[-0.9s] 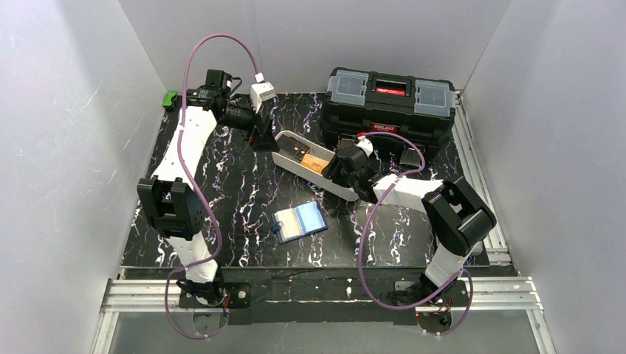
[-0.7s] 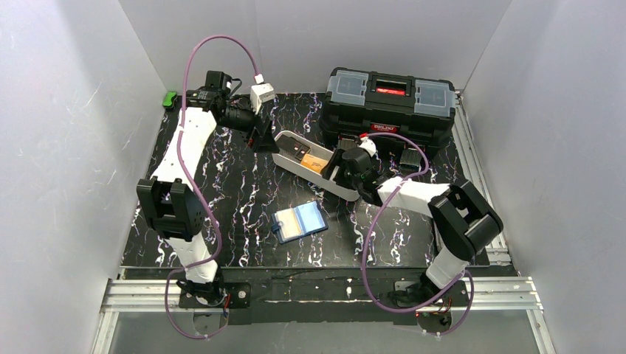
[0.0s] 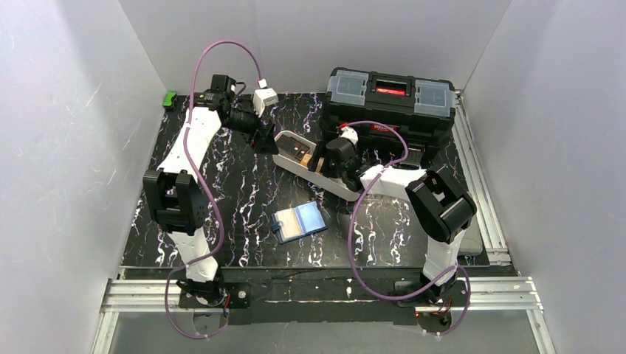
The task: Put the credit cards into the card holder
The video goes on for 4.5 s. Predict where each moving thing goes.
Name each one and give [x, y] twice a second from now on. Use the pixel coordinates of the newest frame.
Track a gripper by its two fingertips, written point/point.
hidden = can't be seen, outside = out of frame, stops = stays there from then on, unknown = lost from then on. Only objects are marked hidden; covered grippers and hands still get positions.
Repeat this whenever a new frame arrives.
robot's left gripper: [271, 132]/[280, 151] [272, 136]/[281, 154] [273, 140]/[281, 157] [273, 141]/[282, 158] [274, 142]/[282, 158] [274, 143]/[282, 159] [293, 136]/[300, 155] [300, 136]/[305, 157] [308, 139]/[310, 161] [308, 138]/[312, 161]
robot's right gripper: [309, 162]/[330, 168] [324, 164]/[331, 167] [330, 170]/[338, 172] [336, 172]/[345, 175] [338, 170]/[341, 172] [337, 165]/[342, 168] [327, 166]/[344, 173] stops

